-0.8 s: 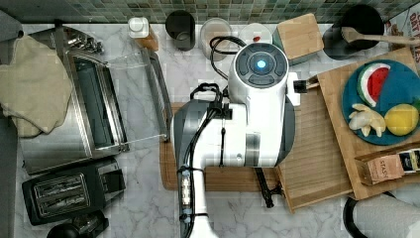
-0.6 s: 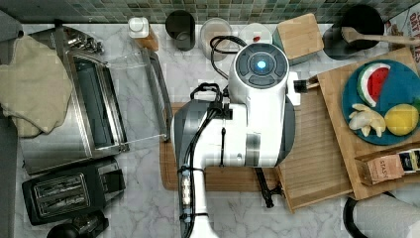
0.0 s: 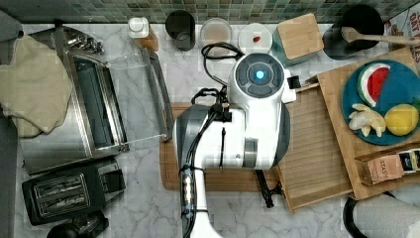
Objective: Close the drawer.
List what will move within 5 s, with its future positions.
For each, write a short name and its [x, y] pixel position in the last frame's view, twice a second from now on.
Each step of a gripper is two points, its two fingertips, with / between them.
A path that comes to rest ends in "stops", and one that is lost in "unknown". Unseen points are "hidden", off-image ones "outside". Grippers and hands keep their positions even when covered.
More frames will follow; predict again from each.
wooden drawer with black handle: [304, 146] [304, 146] [304, 146] [304, 146] [304, 146] [304, 146] [304, 146] [311, 144] [327, 139] [346, 132] [358, 128]
gripper: [245, 108]/[239, 105] [242, 123]/[236, 122] [238, 142]/[233, 143] [239, 144]/[234, 145] [242, 148]/[236, 149] [242, 159]/[237, 160] [247, 160]/[242, 162] [255, 159]/[251, 161] [269, 153]/[265, 155] [299, 139]/[294, 141] [311, 137]/[306, 139]

